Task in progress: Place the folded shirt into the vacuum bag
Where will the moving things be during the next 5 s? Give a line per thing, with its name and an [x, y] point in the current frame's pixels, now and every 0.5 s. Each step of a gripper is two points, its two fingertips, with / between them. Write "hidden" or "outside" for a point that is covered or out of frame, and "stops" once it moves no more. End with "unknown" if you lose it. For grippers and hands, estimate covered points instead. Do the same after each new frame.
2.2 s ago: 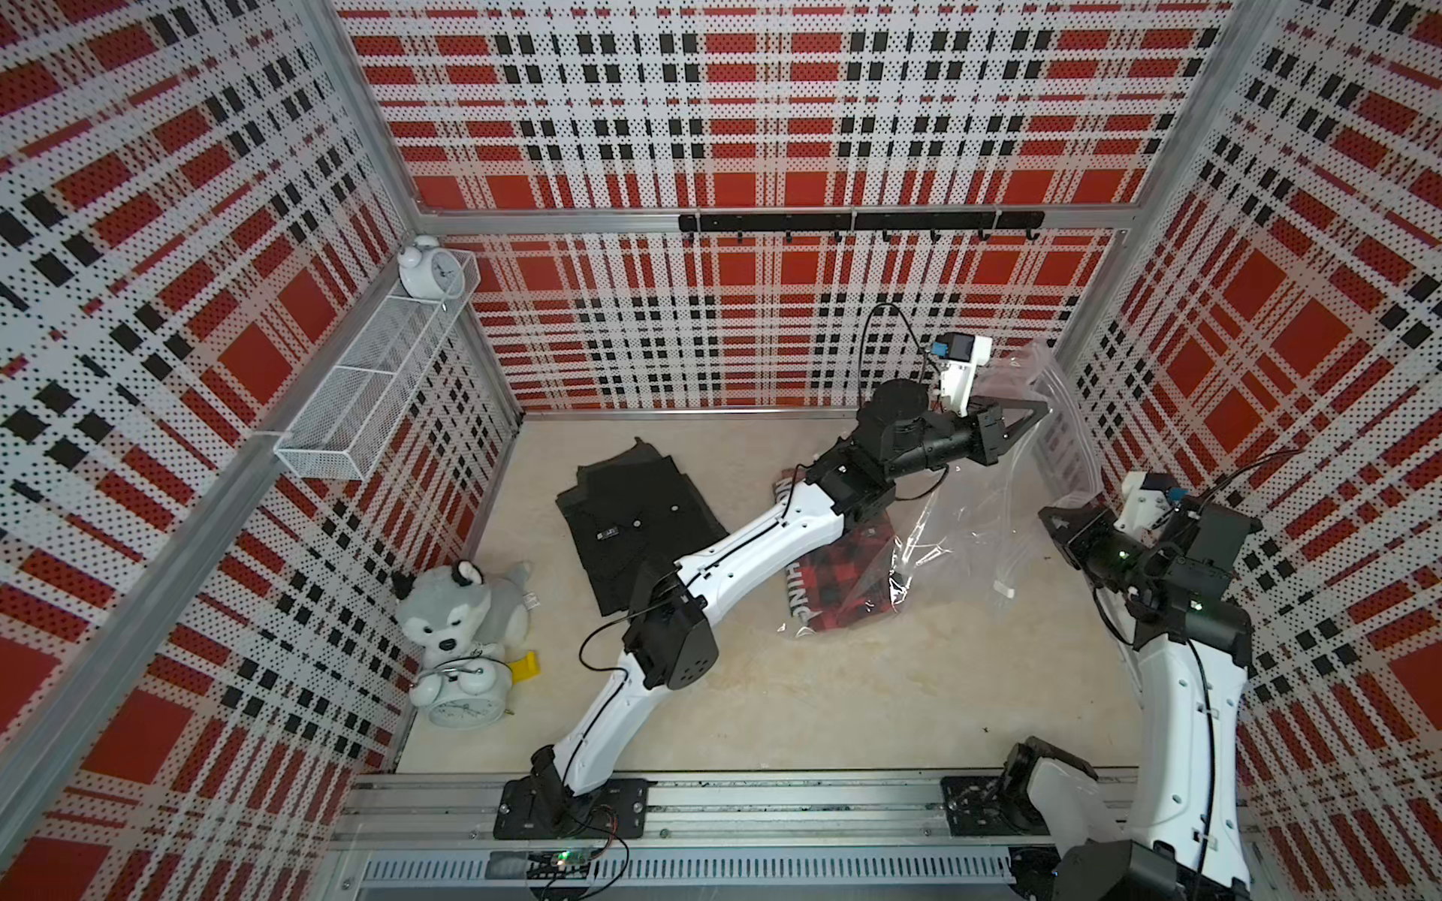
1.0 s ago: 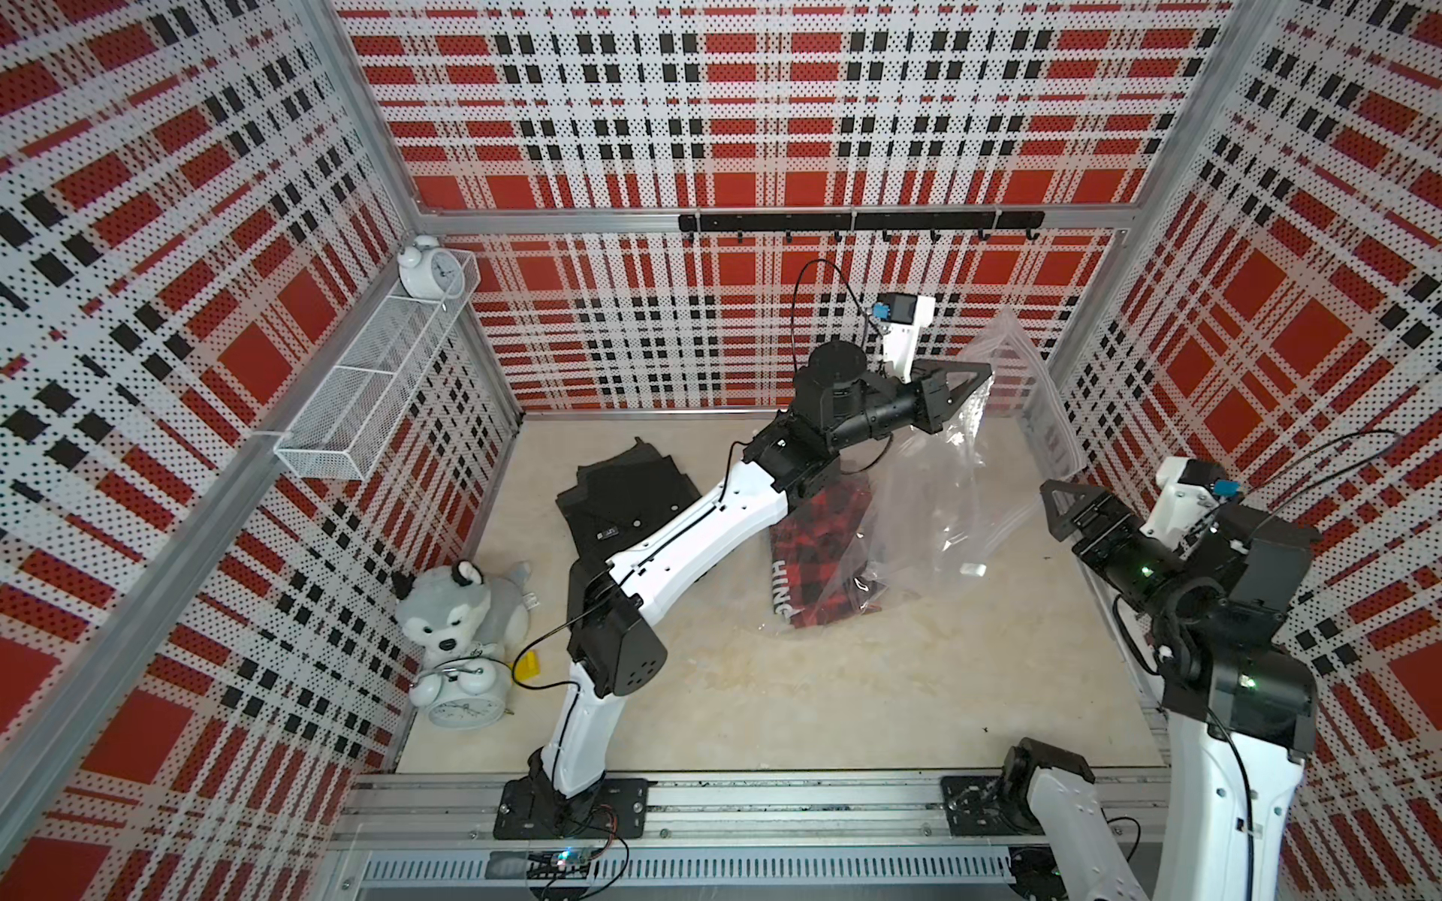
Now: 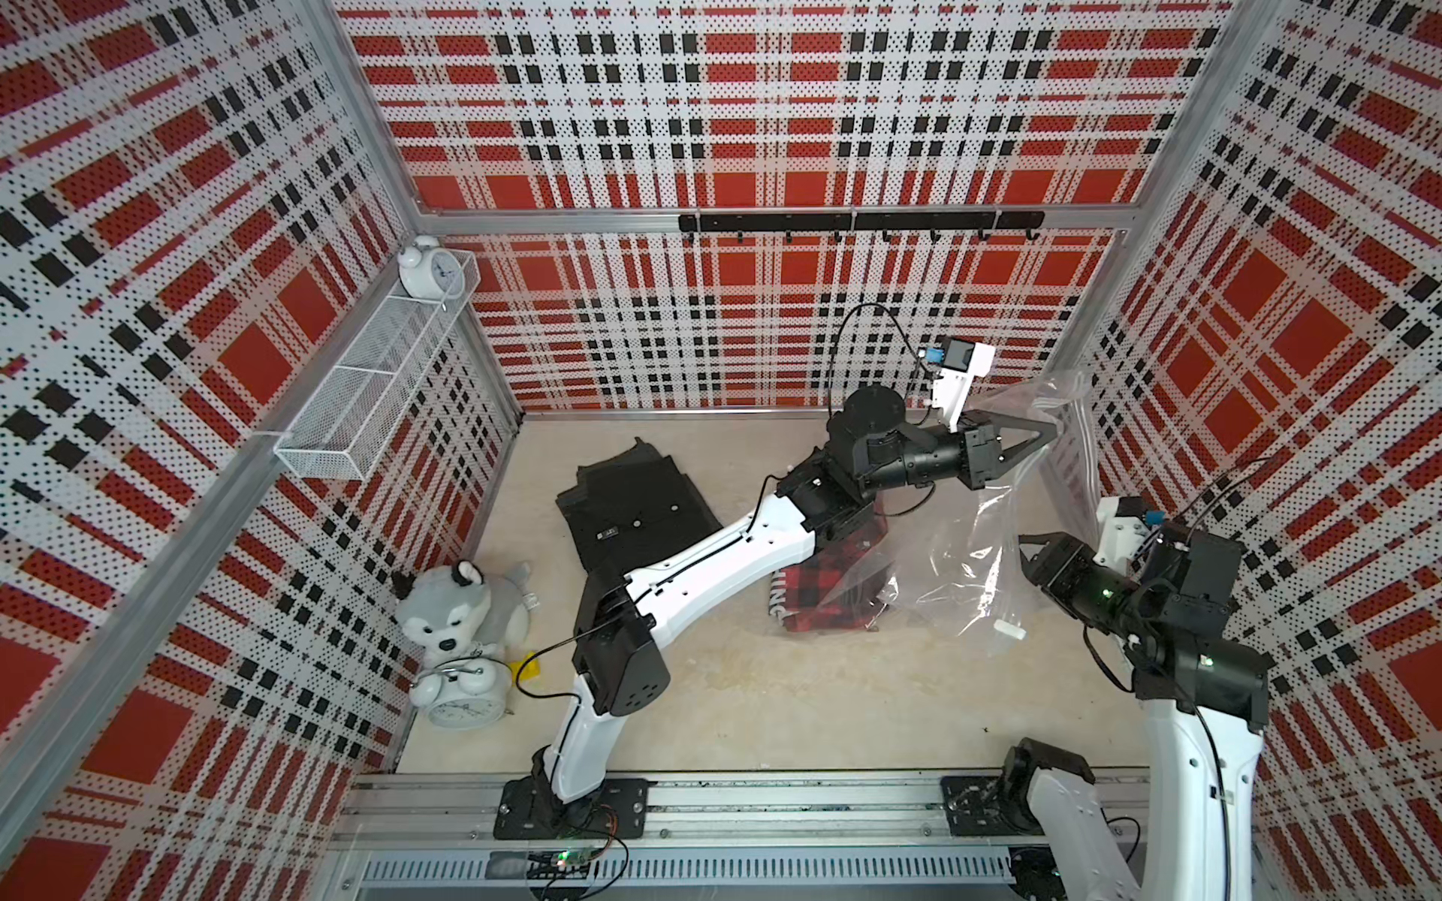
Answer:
clear plastic vacuum bag: [942, 523] [932, 511] [928, 507] [923, 504] [928, 490] [910, 485] [934, 446] [971, 425] [1031, 414] [1053, 420] [1044, 405]
red plaid folded shirt: [829, 556] [836, 558] [838, 559] [839, 557] [838, 547] [833, 530] [841, 512] [861, 508] [894, 518] [914, 537] [889, 505]
robot's left gripper: [1048, 426]/[1050, 427] [1005, 380]/[1006, 380] [1008, 383]/[1009, 384] [1010, 386]/[1011, 386] [944, 400]/[967, 401] [727, 464]/[759, 454] [696, 564]/[729, 549] [709, 567]/[736, 549] [725, 532]/[744, 514] [766, 542]/[784, 524] [779, 538]/[780, 536]
robot's right gripper: [1011, 540]/[1032, 558] [1014, 522]/[1044, 539] [1006, 518]/[1026, 529] [964, 530]/[978, 536] [968, 490]/[970, 490] [985, 391]/[987, 392] [997, 325]/[998, 327] [1022, 272]/[1023, 274] [1105, 258]/[1105, 259] [1132, 244]/[1131, 245] [1137, 231]/[1136, 232]

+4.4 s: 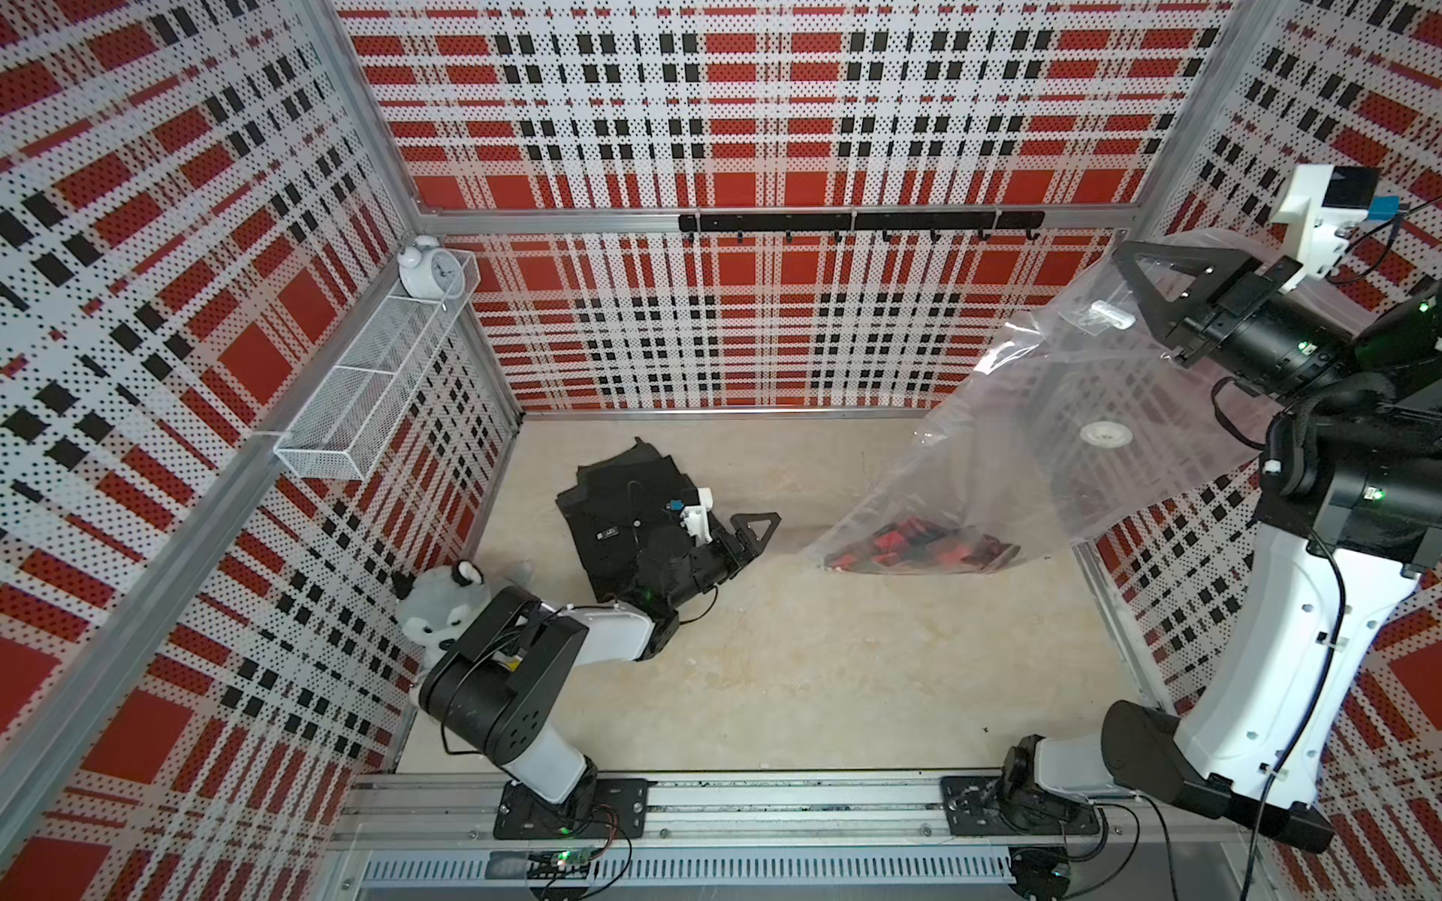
black folded shirt: [644, 527] [644, 527] [644, 527] [644, 527] [644, 527] [654, 529] [700, 541] [747, 552] [811, 581] [854, 648] [856, 662]
clear plastic vacuum bag: [1054, 423] [1046, 408] [1037, 392] [994, 379] [871, 414] [868, 411] [953, 402] [1037, 394] [1117, 387] [1120, 387] [1096, 384]
red plaid folded shirt: [919, 543] [894, 512] [869, 480] [824, 448] [751, 470] [771, 476] [851, 493] [932, 509] [1008, 529] [1004, 533] [964, 513]
robot's left gripper: [757, 539]/[778, 519] [784, 547]/[791, 538] [772, 487]/[773, 486] [686, 385]/[687, 384] [592, 444]/[592, 443] [563, 495]/[587, 462] [599, 508]/[633, 481] [643, 511]/[677, 494] [791, 556]/[827, 551] [852, 619]/[891, 613] [782, 558]/[830, 562]
robot's right gripper: [1124, 249]/[1124, 251] [1136, 232]/[1135, 234] [1137, 223]/[1136, 225] [1134, 215]/[1134, 216] [933, 328]/[933, 329] [922, 244]/[923, 246] [955, 244]/[955, 246] [1114, 175]/[1114, 176] [1245, 139]/[1243, 141] stops

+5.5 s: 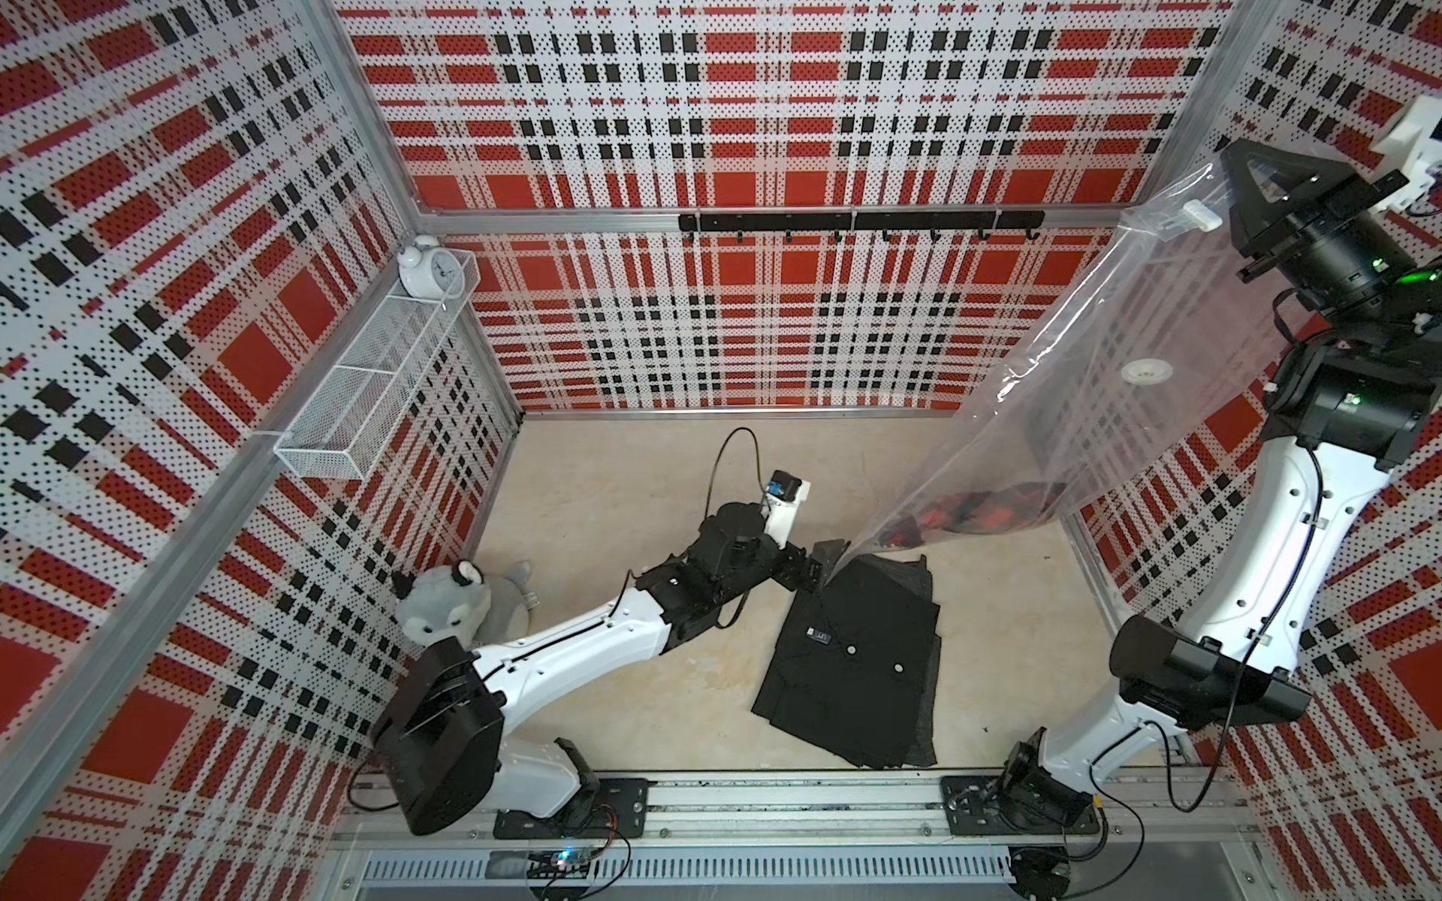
clear plastic vacuum bag: [1100, 387] [1104, 387] [965, 379] [737, 421] [711, 471] [716, 490] [713, 498] [715, 509] stops
red plaid folded shirt: [973, 514] [976, 514] [803, 462] [620, 450] [604, 453] [603, 470] stops
robot's left gripper: [792, 516]/[842, 546] [856, 535]/[869, 546] [712, 422]/[714, 422] [494, 474]/[501, 468] [487, 519]/[524, 475] [545, 456]/[591, 420] [740, 472]/[795, 468] [839, 487]/[893, 510] [783, 509]/[835, 519] [767, 486]/[819, 484] [761, 482]/[812, 478]
robot's right gripper: [1238, 147]/[1237, 149] [1231, 156]/[1229, 158] [1131, 184]/[1130, 186] [865, 370]/[866, 371] [849, 521]/[849, 522] [828, 528]/[836, 535] [862, 517]/[881, 537] [921, 532]/[936, 556] [923, 496]/[931, 508] [899, 479]/[903, 484] [882, 489]/[887, 495]

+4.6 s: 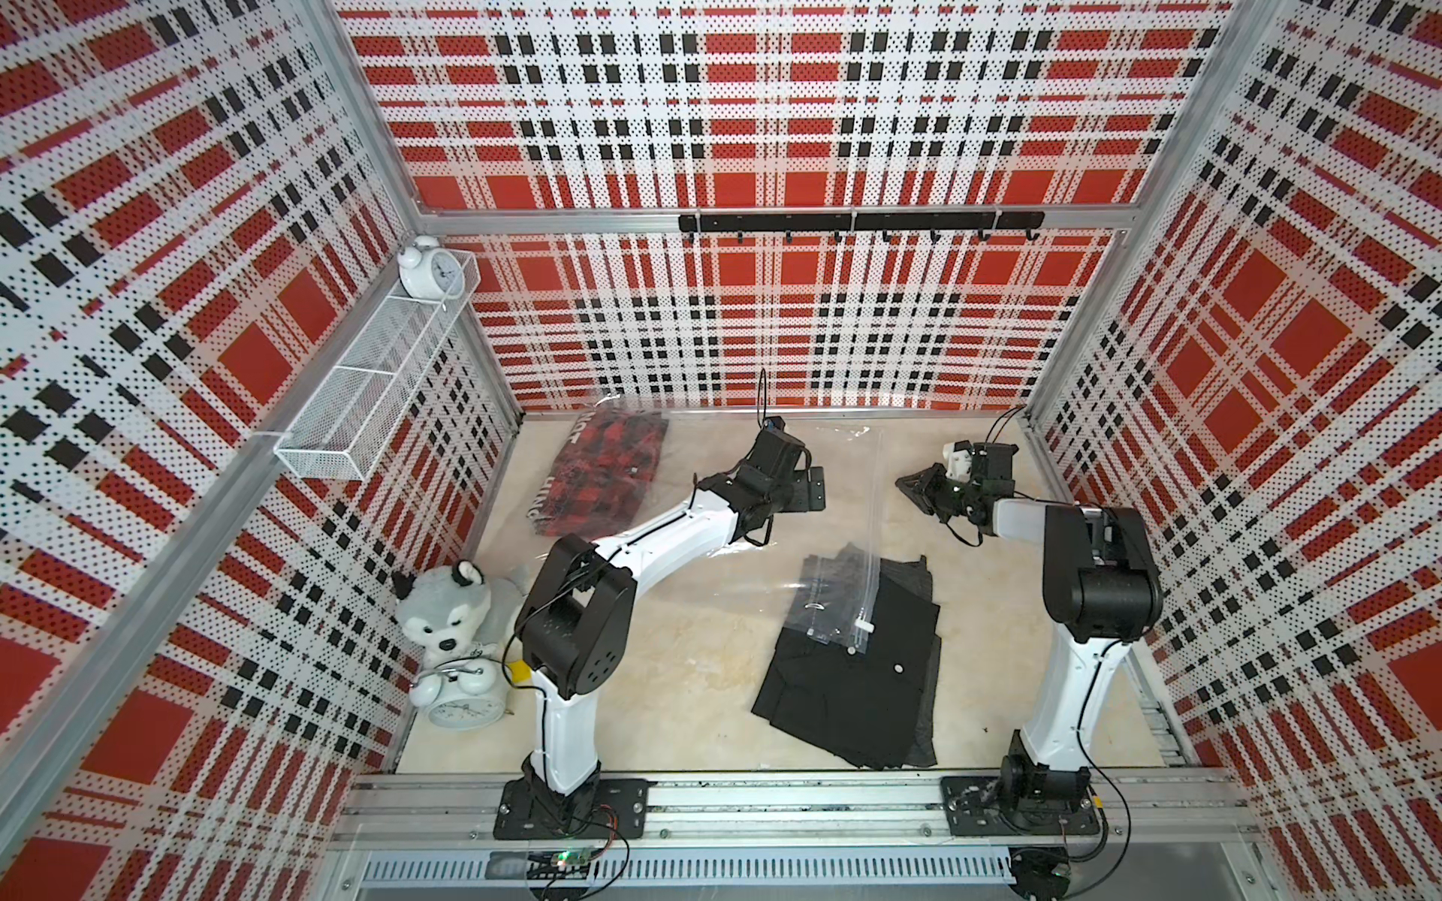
robot's left gripper: [767, 485]/[819, 483] [761, 482]/[811, 478] [767, 486]/[818, 484] [802, 502]/[854, 505] [815, 503]/[866, 503] [809, 499]/[859, 497] [822, 510]/[877, 519] [795, 504]/[845, 510] [776, 506]/[827, 511] [790, 502]/[843, 504] [827, 488]/[884, 496]
robot's right gripper: [898, 480]/[902, 485] [880, 488]/[885, 494] [865, 488]/[876, 500] [860, 496]/[868, 504] [849, 503]/[852, 512] [842, 487]/[840, 492] stops

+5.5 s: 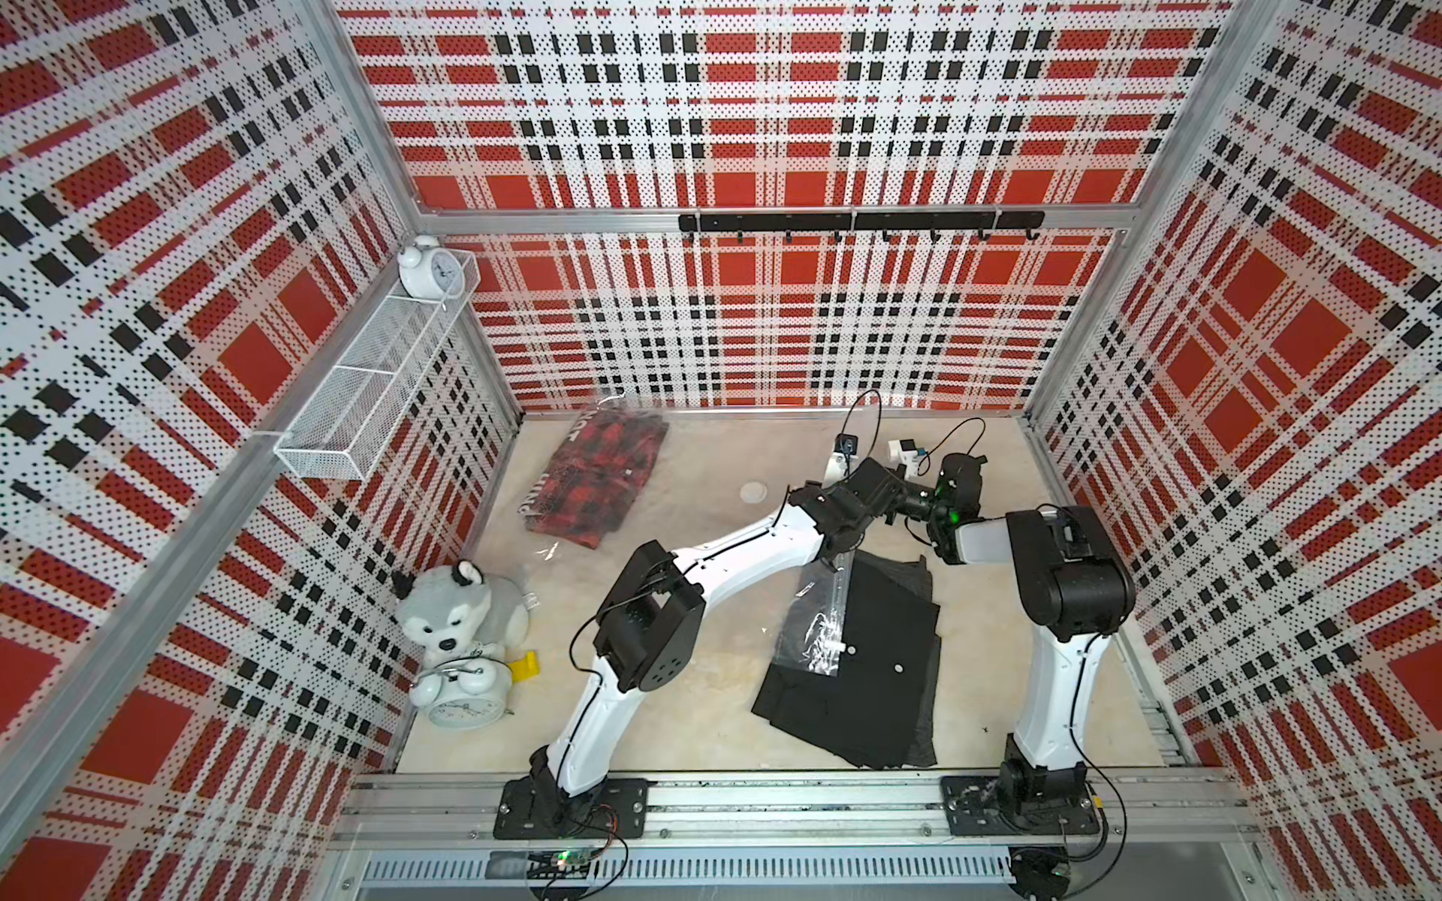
black folded shirt: [856, 662] [856, 662] [856, 662] [856, 662] [856, 662] [856, 662] [856, 662] [881, 639] [904, 617] [910, 617] [919, 617]
clear plastic vacuum bag: [705, 525] [705, 525] [705, 525] [705, 525] [702, 523] [685, 516] [677, 512] [678, 512] stops
robot's left gripper: [813, 494]/[842, 498] [790, 481]/[792, 481] [795, 484]/[832, 487] [814, 510]/[867, 522] [808, 512]/[833, 518] [767, 496]/[769, 496] [751, 487]/[752, 488] [763, 492]/[765, 492] [762, 498]/[764, 498] [767, 500]/[769, 500] [786, 503]/[788, 503]
robot's right gripper: [841, 478]/[841, 482] [844, 491]/[846, 495] [848, 489]/[852, 496] [838, 489]/[843, 496] [838, 488]/[842, 496] [862, 493]/[881, 508] [826, 583]/[850, 588] [891, 566]/[922, 578] [861, 561]/[895, 565] [866, 644]/[906, 654] [897, 608]/[952, 629]

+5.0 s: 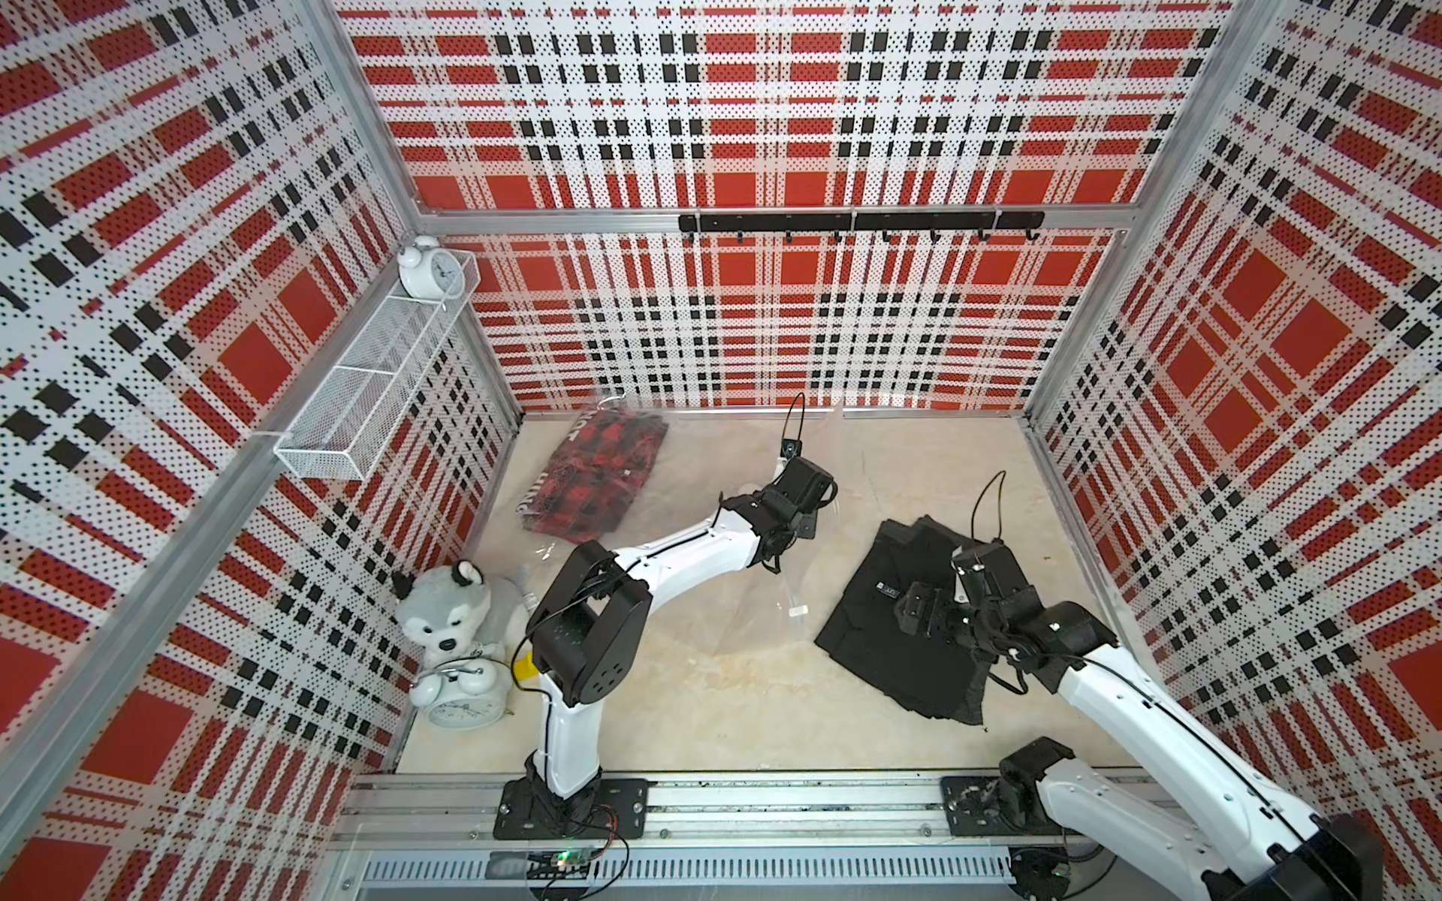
robot's left gripper: [786, 503]/[788, 503] [747, 505]/[748, 505] [746, 506]/[747, 506] [750, 509]/[752, 509] [782, 518]/[784, 518] [808, 532]/[810, 532] [821, 539]/[823, 539] [826, 539]/[830, 540] [826, 540]/[828, 540] [822, 543]/[824, 544] [796, 539]/[798, 540]
robot's right gripper: [898, 608]/[952, 629] [834, 636]/[893, 626] [803, 638]/[858, 619] [833, 645]/[873, 633] [858, 640]/[885, 636] [859, 640]/[892, 639] [865, 630]/[895, 633] [880, 632]/[883, 633] [901, 615]/[903, 615] [882, 630]/[898, 634] [878, 622]/[896, 625]

